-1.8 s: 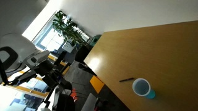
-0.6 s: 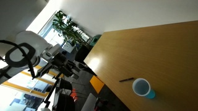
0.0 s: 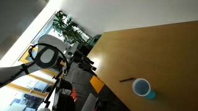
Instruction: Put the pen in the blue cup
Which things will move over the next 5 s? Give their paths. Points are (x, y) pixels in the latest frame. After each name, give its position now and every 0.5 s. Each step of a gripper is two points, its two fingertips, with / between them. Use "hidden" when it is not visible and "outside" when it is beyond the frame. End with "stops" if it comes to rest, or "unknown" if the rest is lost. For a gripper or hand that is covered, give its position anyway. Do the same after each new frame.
gripper: (96, 69)/(93, 63) (97, 70)/(95, 64) (102, 73)/(99, 66) (108, 77)/(105, 69) (115, 79)/(113, 70) (120, 79)/(119, 70) (124, 78)/(122, 70) (125, 81)/(123, 72) (125, 82)/(123, 73) (127, 83)/(125, 75) (128, 81)/(127, 77)

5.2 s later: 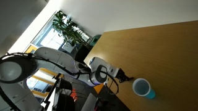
black pen: (127, 80) (126, 79) (120, 73) (114, 66) (114, 59) (116, 57) (116, 55) (121, 53) (125, 51) (127, 54) (128, 59)
gripper: (128, 80)/(128, 78) (128, 78)/(127, 77) (124, 73)/(124, 72) (116, 66)/(116, 65) (116, 58)/(116, 57) (119, 56)/(118, 55) (119, 54)/(118, 54) (123, 52)/(123, 51) (127, 50)/(127, 49) (129, 51)/(129, 49) (128, 57)/(129, 55)

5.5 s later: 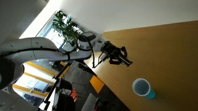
black pen: (129, 64) (131, 74) (131, 82) (130, 85) (136, 84) (139, 84) (141, 85) (143, 86) (145, 88) stops
gripper: (129, 65)/(131, 64) (131, 75)/(132, 73) (130, 84)/(132, 82) (129, 87)/(132, 85) (136, 86)/(138, 84) (139, 82)/(141, 80) (141, 82)/(142, 80) (139, 84)/(145, 77) (134, 80)/(145, 69) (128, 70)/(138, 56) (126, 57)/(133, 44)

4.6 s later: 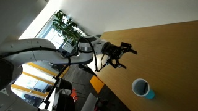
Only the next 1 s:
gripper: (127, 67)/(136, 54) (127, 55)/(132, 42) (127, 49)/(127, 40)

